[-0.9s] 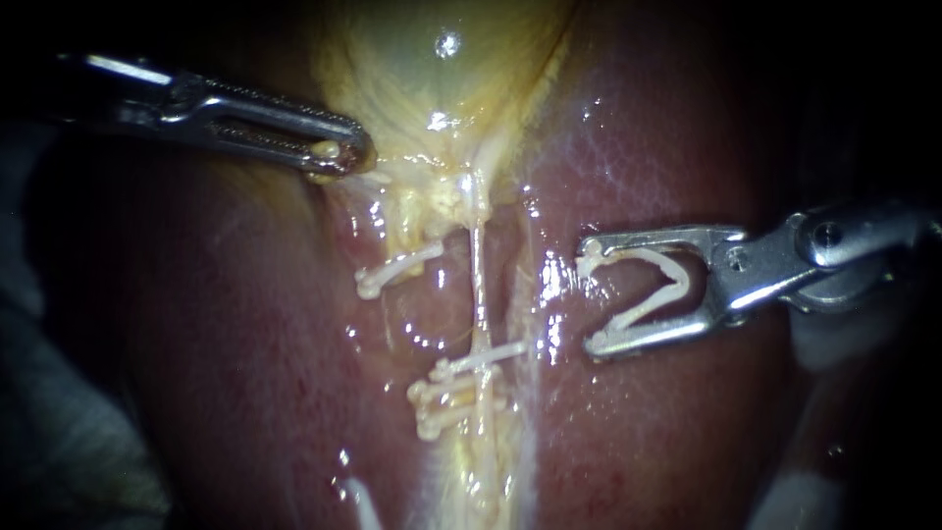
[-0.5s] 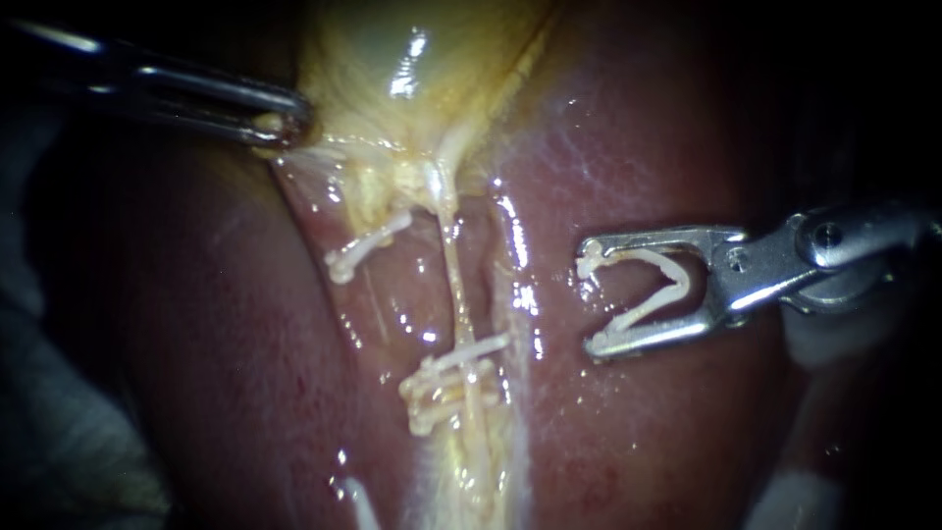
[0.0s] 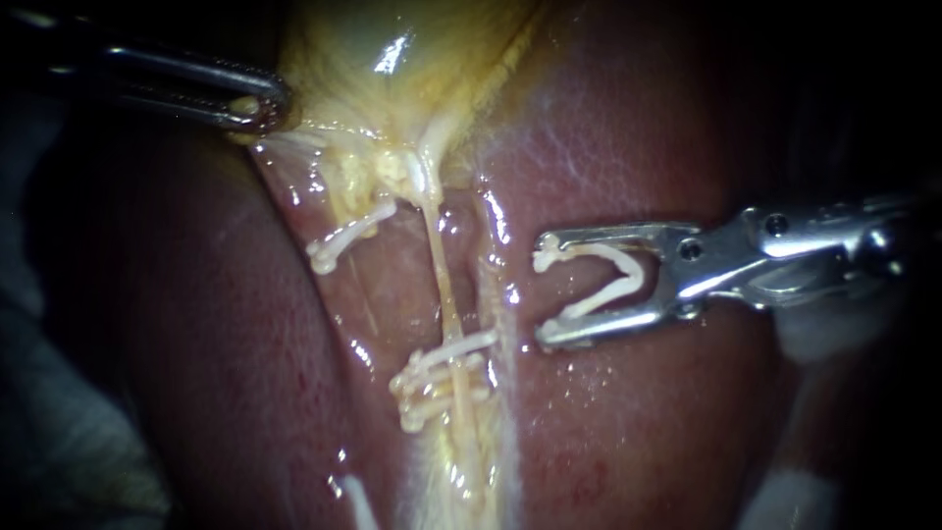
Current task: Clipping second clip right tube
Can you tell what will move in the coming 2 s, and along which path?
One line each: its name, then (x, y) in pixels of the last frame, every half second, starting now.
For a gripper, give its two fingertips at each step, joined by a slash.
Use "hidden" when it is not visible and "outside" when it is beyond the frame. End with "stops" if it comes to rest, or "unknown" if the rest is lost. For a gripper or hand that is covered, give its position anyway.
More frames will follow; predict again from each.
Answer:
white surgical clip: (592, 286) (533, 295) (484, 314) (449, 344) (442, 371)
right gripper: (537, 241)/(540, 339) (487, 260)/(487, 341) (445, 281)/(437, 353) (399, 315)/(402, 392) (389, 350)/(402, 424)

